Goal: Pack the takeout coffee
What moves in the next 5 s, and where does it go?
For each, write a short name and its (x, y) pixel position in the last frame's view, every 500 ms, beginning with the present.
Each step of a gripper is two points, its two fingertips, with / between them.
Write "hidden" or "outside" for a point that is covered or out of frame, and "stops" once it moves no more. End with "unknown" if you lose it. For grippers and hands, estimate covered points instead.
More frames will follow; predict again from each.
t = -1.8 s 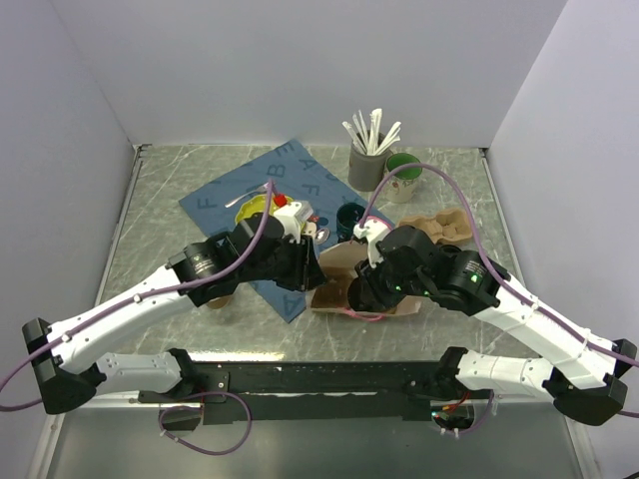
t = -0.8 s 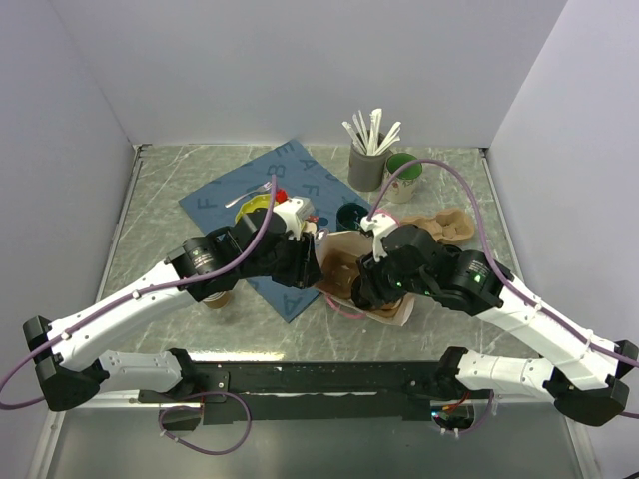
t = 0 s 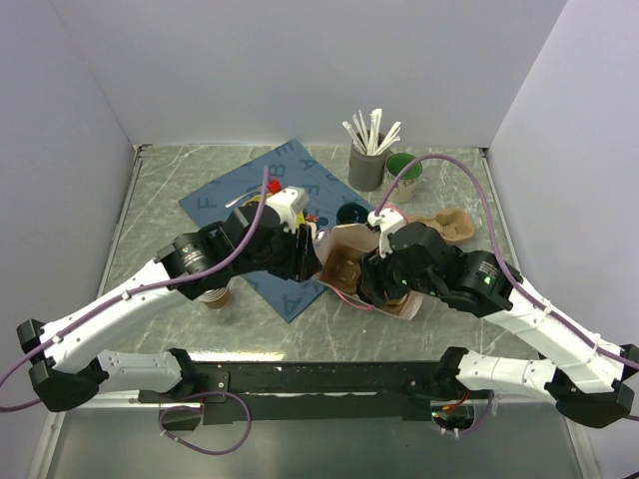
paper bag with pink handles: (367, 271) (368, 271) (365, 278) (362, 287) (360, 293) (359, 291) (357, 287) (355, 284) (355, 283) (350, 278) (345, 273)
brown coffee cup with black lid: (373, 285) (377, 285) (375, 289) (369, 290) hidden hidden hidden (345, 287) (339, 291) (331, 284) (333, 272)
brown pulp cup carrier: (365, 276) (369, 277) (366, 284) (361, 288) hidden hidden hidden (349, 287) (349, 292) (345, 291) (339, 283)
robot's left gripper: (304, 260)/(320, 266) (309, 244)/(328, 253) (326, 256)/(326, 256) (320, 289)/(320, 289) (319, 293)/(319, 293) (318, 295)/(318, 295) (318, 299)/(318, 299) (316, 300)/(316, 300) (312, 295)/(312, 295) (304, 282)/(304, 282) (295, 265)/(295, 265)
robot's right gripper: (363, 287)/(384, 273) (366, 287)/(387, 272) (368, 296)/(388, 282) (366, 305)/(385, 291) (354, 303)/(365, 278) (352, 304)/(364, 282) (354, 301)/(374, 281) (358, 295)/(368, 287) (351, 293)/(356, 288) (338, 289)/(343, 283) (346, 278)/(352, 273)

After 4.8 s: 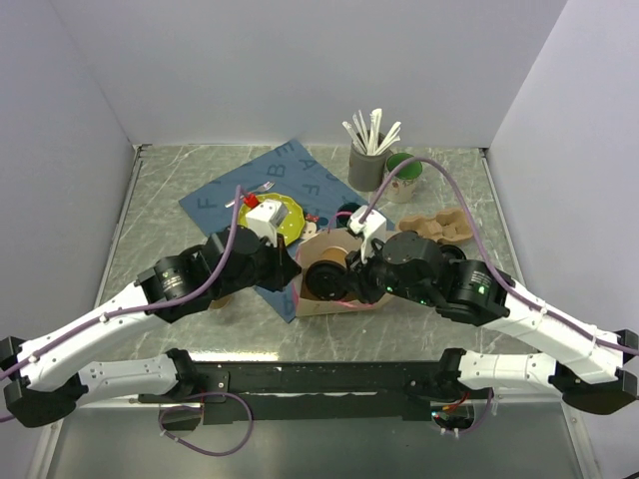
paper bag with pink handles: (344, 273) (340, 276) (331, 283) (325, 284) (325, 282) (328, 282) stops
brown coffee cup with black lid: (329, 275) (356, 238) (393, 181) (395, 244) (393, 289) (396, 297) (403, 297) stops
brown pulp cup carrier: (341, 286) (331, 286) (319, 291) (314, 295) (316, 296) (320, 296) stops
robot's left gripper: (299, 268)/(299, 268) (289, 267)/(289, 267) (279, 273)/(279, 273) (274, 280)/(274, 280) (279, 285)/(279, 285) (281, 281)/(281, 281) stops
robot's right gripper: (341, 280)/(346, 274) (352, 245)/(358, 241) (400, 178)/(407, 177) (404, 265)/(410, 267) (397, 299)/(402, 302) (401, 304)/(408, 309) (417, 299)/(438, 314) (407, 287)/(440, 298) (396, 285)/(430, 292) (392, 288)/(425, 292) (393, 289)/(421, 293)

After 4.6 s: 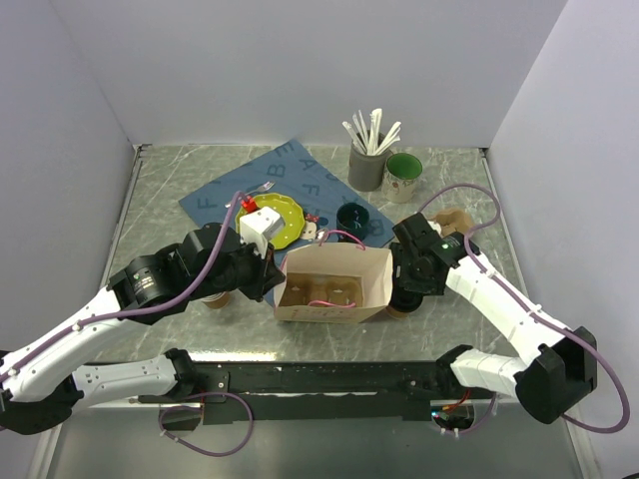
paper bag with pink handles: (333, 282) (332, 284) (331, 284) (329, 284) (331, 283) (332, 281) (328, 285) (329, 293) (333, 299) (339, 305) (338, 309)
brown coffee cup with black lid: (403, 296) (403, 296) (404, 285) (405, 254) (401, 239) (382, 258) (362, 284) (355, 294) (351, 299) hidden hidden
brown pulp cup carrier: (323, 293) (321, 295) (320, 296) (319, 297) (321, 296) (325, 296) (324, 298) (326, 296) (330, 298) (335, 303) hidden
robot's left gripper: (284, 277)/(284, 277) (283, 276)/(283, 276) (281, 276)/(281, 276) (279, 278)/(279, 278) (285, 276)/(285, 276) (291, 270)/(291, 270) (281, 263)/(295, 270) (281, 264)/(285, 266) (300, 275)/(302, 278) (272, 292)/(286, 306) (281, 298)/(290, 308)
robot's right gripper: (392, 288)/(423, 293) (393, 289)/(421, 293) (391, 292)/(420, 297) (398, 280)/(427, 282) (412, 227)/(441, 219) (393, 268)/(411, 247) (370, 292)/(390, 266) (363, 310)/(382, 282) (353, 313)/(372, 284) (343, 340)/(361, 311) (339, 347)/(359, 319)

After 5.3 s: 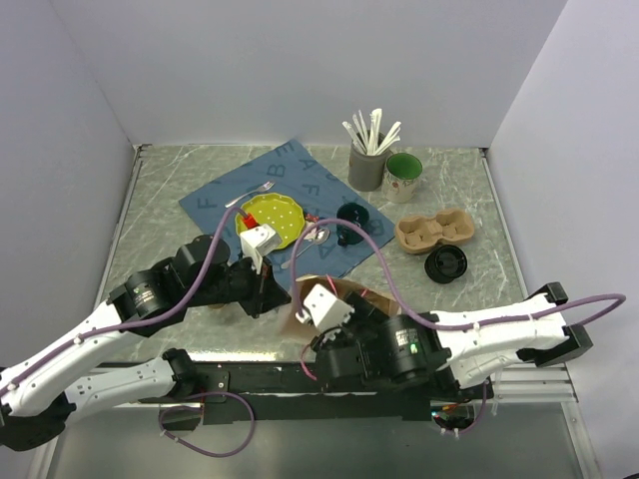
paper bag with pink handles: (339, 311) (342, 294) (340, 293) (332, 302) (333, 296) (337, 290) (337, 290) (339, 289) stops
robot's left gripper: (290, 298)/(290, 298) (298, 281)/(298, 281) (291, 293)/(291, 293) (293, 311)/(293, 311) (293, 310)/(293, 310) (271, 271)/(283, 290) (273, 276)/(286, 282) (287, 276)/(288, 277) (307, 263)/(307, 263) (298, 284)/(298, 284) (296, 284)/(296, 284)
robot's right gripper: (343, 338)/(362, 310) (352, 308)/(369, 280) (355, 312)/(363, 282) (350, 314)/(355, 283) (340, 300)/(344, 270) (334, 306)/(341, 277) (329, 306)/(341, 278) (331, 309)/(344, 282) (346, 302)/(360, 275) (357, 302)/(367, 274) (353, 294)/(354, 266)

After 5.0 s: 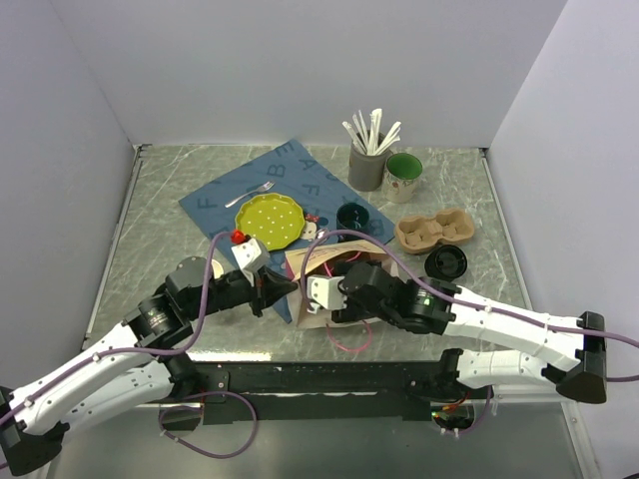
robot's right gripper: (353, 295)/(355, 266) (352, 283)/(351, 255) (354, 281)/(353, 254) (352, 283)/(353, 255) (348, 285)/(349, 257) (344, 285)/(346, 258) stops

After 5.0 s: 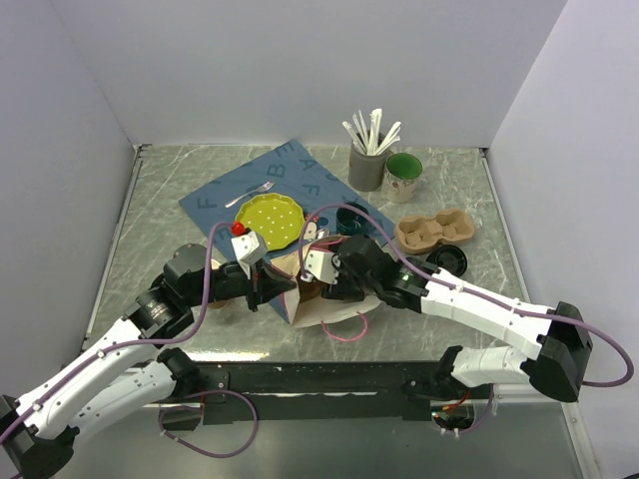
paper bag with pink handles: (330, 282) (330, 281) (330, 280) (330, 278) (332, 276) (335, 274) (339, 273) (343, 272) (348, 272) (354, 275) (351, 277)
brown coffee cup with black lid: hidden hidden hidden hidden hidden hidden hidden hidden (348, 278) (356, 283) (360, 283)
brown pulp cup carrier: (332, 284) (332, 284) (331, 283) (331, 282) (332, 281) (333, 281) (336, 280) (339, 280) (343, 280) (355, 286) (345, 283)
robot's left gripper: (296, 284)/(296, 284) (295, 282)/(295, 282) (293, 281)/(293, 281) (293, 280)/(293, 280) (293, 280)/(293, 280) (296, 271)/(296, 271) (297, 269)/(297, 269) (299, 264)/(299, 264) (301, 261)/(301, 261) (310, 260)/(310, 260) (305, 263)/(305, 263)
robot's right gripper: (343, 283)/(347, 255) (343, 285)/(347, 258) (339, 285)/(345, 259) (335, 285)/(342, 259) (335, 283)/(343, 258) (340, 284)/(348, 258) (344, 287)/(353, 260) (347, 286)/(354, 259) (349, 287)/(357, 259) (358, 294)/(368, 266) (362, 291)/(373, 265)

